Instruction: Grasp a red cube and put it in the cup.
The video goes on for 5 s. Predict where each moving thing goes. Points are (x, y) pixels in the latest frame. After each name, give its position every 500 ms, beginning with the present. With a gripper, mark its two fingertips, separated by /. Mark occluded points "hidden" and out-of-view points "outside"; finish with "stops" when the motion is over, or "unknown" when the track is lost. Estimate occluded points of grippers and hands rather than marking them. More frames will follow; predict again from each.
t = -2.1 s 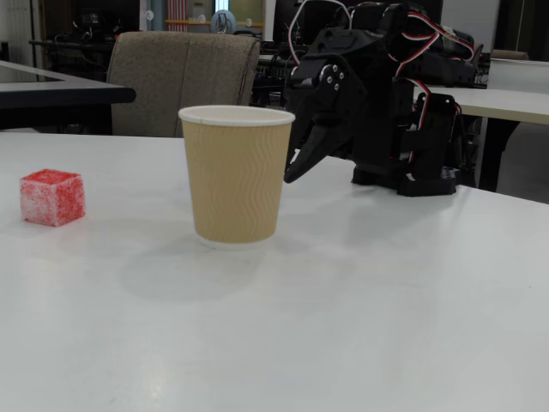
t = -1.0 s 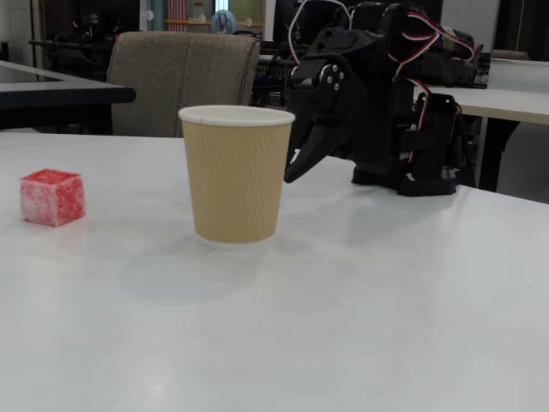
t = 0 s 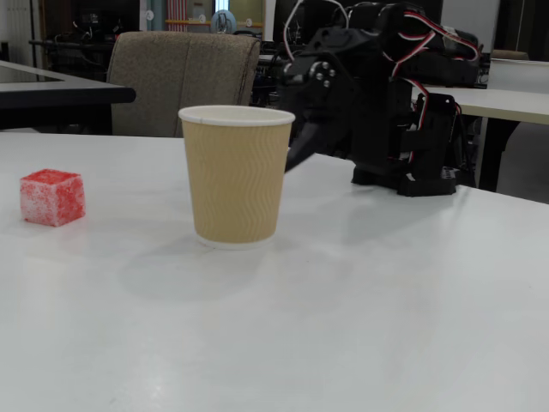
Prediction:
gripper: (274, 182)/(274, 182) (208, 131)/(208, 131) (182, 136)/(182, 136) (137, 138)/(137, 138) (90, 134)/(90, 139) (87, 146)/(97, 162) (46, 141)/(49, 158) (27, 145)/(29, 164) (40, 168)/(42, 189) (40, 170)/(43, 192) (40, 180)/(49, 203)

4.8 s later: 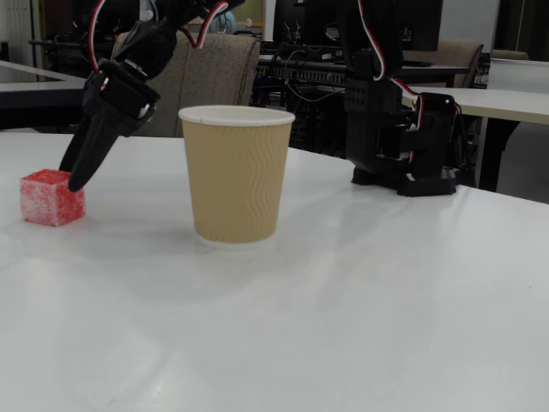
red cube: (52, 197) (52, 197) (52, 197) (52, 197) (52, 197) (49, 195) (54, 190) (63, 175) (131, 128) (156, 83) (172, 66)
gripper: (40, 178)/(47, 200) (40, 179)/(48, 203) (15, 163)/(19, 187) (21, 184)/(26, 210) (16, 186)/(21, 213) (16, 190)/(22, 217) (16, 188)/(18, 200) (21, 179)/(24, 190) (82, 133)/(91, 142) (111, 84)/(123, 90) (103, 62)/(114, 68)

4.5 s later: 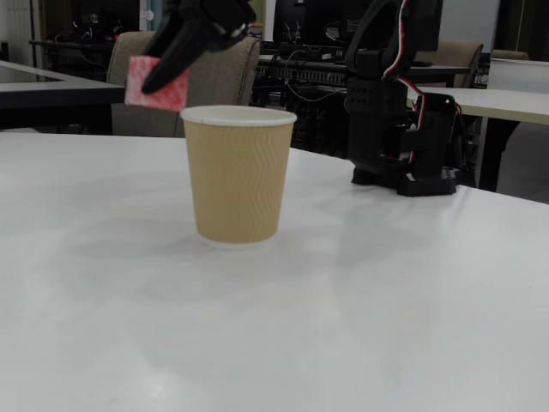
red cube: (156, 83) (172, 66) (188, 50) (223, 46) (245, 55) hidden hidden hidden hidden hidden hidden
gripper: (111, 84)/(123, 90) (103, 62)/(114, 68) (128, 30)/(143, 35) (187, 44)/(209, 49) (204, 41)/(228, 46) (200, 41)/(237, 48) (200, 54)/(223, 45) (193, 91)/(193, 89) (228, 148)/(228, 148) (256, 169)/(256, 169) (268, 174)/(268, 174)

